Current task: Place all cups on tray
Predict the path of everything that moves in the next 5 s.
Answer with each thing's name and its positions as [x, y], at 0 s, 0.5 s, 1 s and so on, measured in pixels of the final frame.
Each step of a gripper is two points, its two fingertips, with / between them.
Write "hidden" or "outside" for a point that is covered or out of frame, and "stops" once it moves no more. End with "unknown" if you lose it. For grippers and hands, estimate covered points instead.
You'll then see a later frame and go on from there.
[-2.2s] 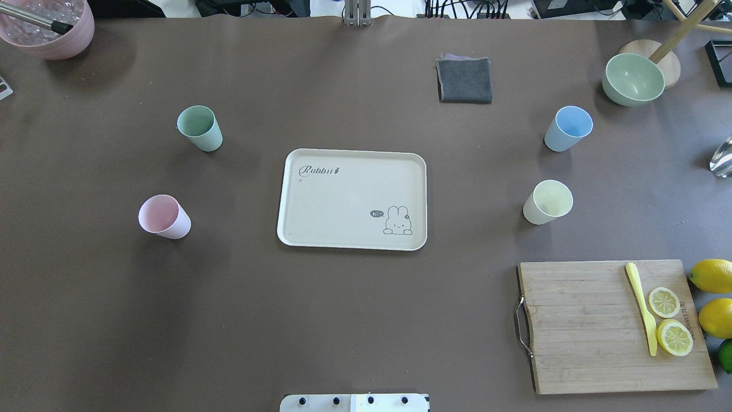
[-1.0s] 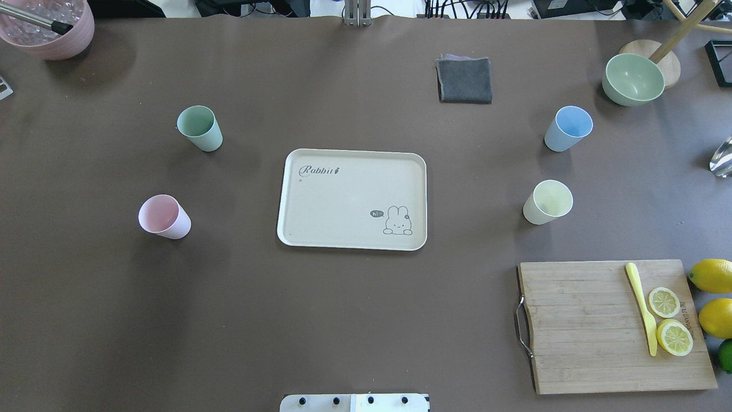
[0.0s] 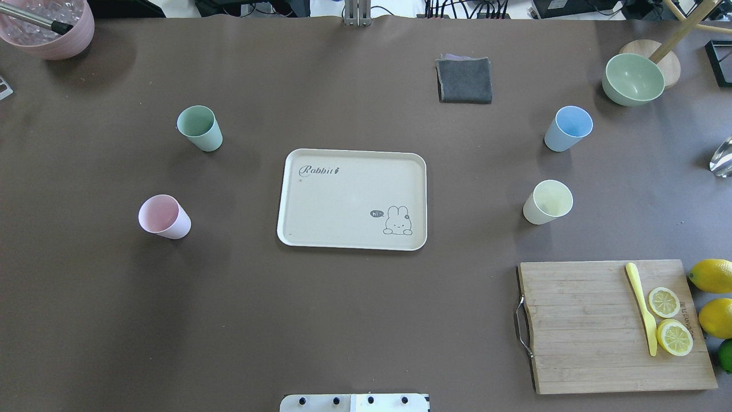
pale yellow cup: [548, 203] [548, 203] [548, 203] [547, 202] [542, 200] [536, 197] [495, 196] [446, 196] [426, 200] [417, 206] [411, 210]
pink cup: [165, 216] [165, 216] [165, 216] [165, 216] [165, 216] [165, 216] [165, 216] [165, 216] [165, 216] [172, 213] [201, 202]
robot's left gripper: outside outside outside outside outside outside [26, 228]/[69, 220] [96, 226]/[135, 217] [123, 219]/[157, 212] [137, 221]/[159, 216] [181, 203]/[182, 203]
robot's right gripper: outside [667, 187]/[707, 185] [579, 195]/[618, 195] [555, 193]/[592, 192] [553, 200]/[579, 199] [553, 199]/[554, 199] [504, 196]/[506, 196] [457, 197]/[458, 197] [437, 205]/[439, 206] [431, 210]/[433, 211] [424, 215]/[426, 215]

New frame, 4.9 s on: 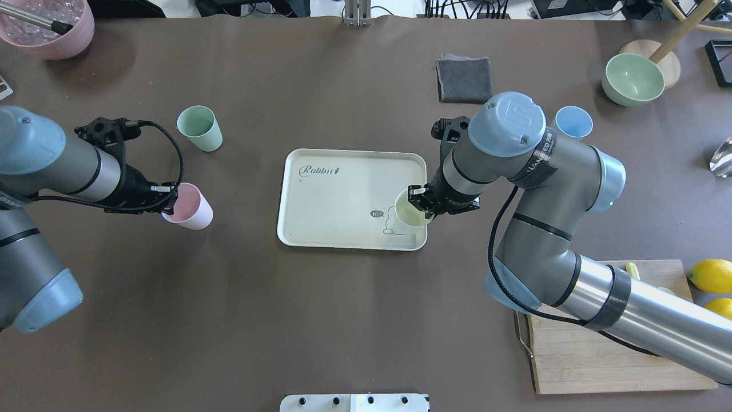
pink cup: [186, 206] [253, 186] [293, 194] [301, 202] [305, 206] stops
blue cup: [568, 128] [568, 128] [568, 128] [568, 128] [568, 128] [568, 128] [561, 128] [529, 127] [497, 125] [443, 135] [414, 150]
robot's left gripper: [169, 209]/[171, 209] [235, 189]/[237, 189] [274, 198]/[275, 198] [284, 208]/[285, 208] [290, 210]/[291, 209] [270, 200]/[298, 191] [231, 164]/[275, 153] [185, 133]/[231, 124] [129, 118]/[176, 117] [129, 116]/[173, 114] [151, 122]/[192, 119]
robot's right gripper: [427, 214]/[429, 214] [417, 216]/[418, 216] [411, 197]/[439, 201] [471, 150]/[514, 154] [533, 127]/[576, 124] [570, 119]/[612, 114] [574, 124]/[615, 122] [574, 131]/[602, 130] [531, 127]/[532, 127] [453, 139]/[454, 140] [420, 157]/[422, 157]

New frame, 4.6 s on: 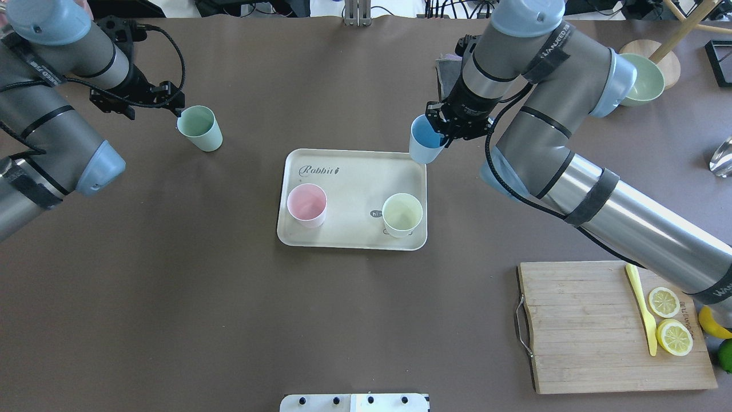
blue cup: [429, 138] [410, 154] [396, 167] [395, 174] stops
green cup: [200, 128] [200, 128] [208, 125] [248, 123] [297, 142] [319, 165] stops
robot's left gripper: [134, 115]/[176, 113] [157, 127]/[196, 124] [185, 130]/[194, 130] [232, 120]/[233, 120] [285, 148]/[286, 148] [302, 169]/[304, 168] [265, 150]/[302, 139] [113, 117]/[163, 115] outside outside outside
robot's right gripper: [443, 143]/[445, 144] [417, 160]/[418, 160] [410, 172]/[412, 173] [408, 178]/[410, 179] [405, 150]/[442, 159] [431, 135]/[473, 147] [461, 127]/[504, 137] [553, 120]/[600, 121] [671, 134]/[717, 129] outside outside

